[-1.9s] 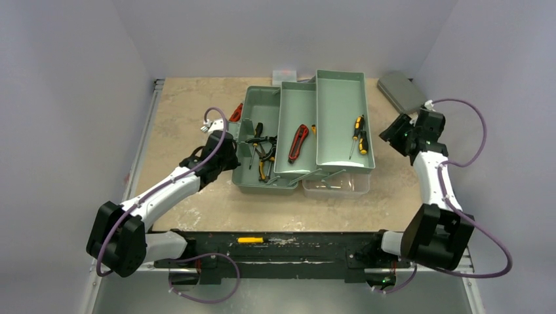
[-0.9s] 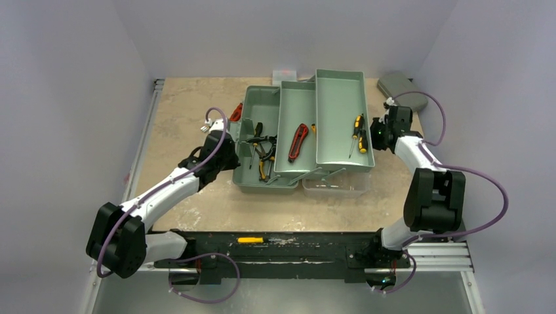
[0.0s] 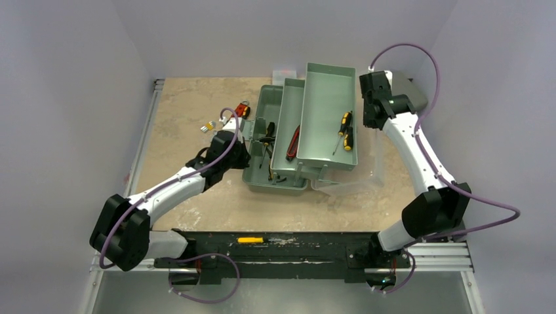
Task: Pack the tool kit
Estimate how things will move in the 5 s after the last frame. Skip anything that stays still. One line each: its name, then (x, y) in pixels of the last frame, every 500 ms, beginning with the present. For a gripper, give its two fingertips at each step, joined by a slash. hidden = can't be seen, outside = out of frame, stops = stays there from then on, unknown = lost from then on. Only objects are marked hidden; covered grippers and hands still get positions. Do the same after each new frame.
green toolbox with clear lid: (314, 133) (316, 130) (311, 130) (309, 140) (310, 148) (310, 148) (309, 148) (309, 147) (308, 141) stops
robot's left gripper: (251, 158)/(251, 158) (259, 158)/(259, 158) (260, 158)/(260, 158) (268, 162)/(268, 162) (269, 167)/(269, 167) (268, 168)/(268, 168) (267, 168)/(267, 168) (267, 170)/(267, 170) (272, 165)/(274, 166) (267, 159)/(272, 161) (253, 158)/(259, 158)
robot's right gripper: (376, 122)/(376, 122) (366, 108)/(366, 108) (334, 101)/(336, 100) (287, 114)/(298, 110) (284, 112)/(299, 108) (327, 123)/(354, 124) (327, 153)/(349, 159) (326, 139)/(342, 151) (325, 115)/(340, 126) (321, 115)/(337, 123) (322, 114)/(341, 120)

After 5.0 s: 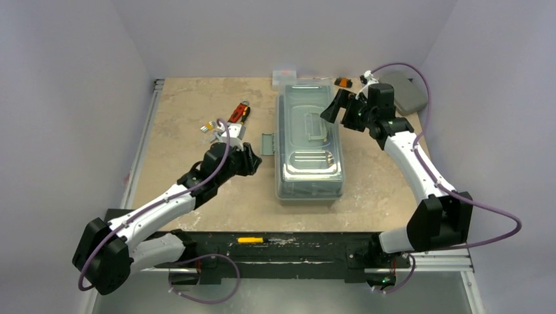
robot's left gripper: (253, 158)/(260, 159) (252, 159)/(252, 159) (266, 162)/(266, 162) (277, 148)/(277, 148) (276, 144)/(276, 144) (272, 147)/(272, 147) (274, 148)/(274, 148) (272, 152)/(272, 152) (271, 151)/(271, 151) (271, 150)/(271, 150) (272, 164)/(272, 164)
robot's right gripper: (322, 114)/(341, 120) (322, 119)/(342, 123) (319, 129)/(337, 132) stops

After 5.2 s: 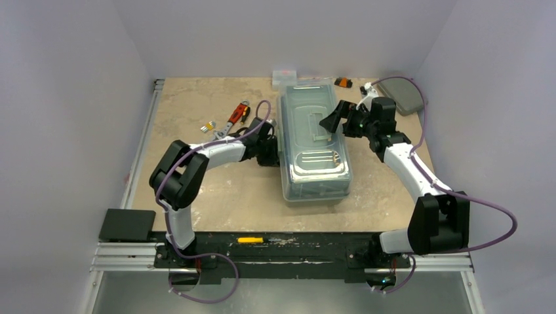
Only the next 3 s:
green toolbox with clear lid: (314, 141) (313, 140) (305, 135) stops
robot's left gripper: (282, 166)/(282, 166) (284, 160)/(284, 160) (269, 137)/(269, 137) (244, 113)/(244, 113) (189, 152)/(215, 145) (181, 157)/(207, 154) (175, 151)/(201, 147)
robot's right gripper: (320, 124)/(336, 127) (318, 118)/(333, 123) (309, 111)/(325, 119) (325, 110)/(346, 115) (354, 142)/(379, 144) (354, 157)/(378, 159) (355, 146)/(378, 148)

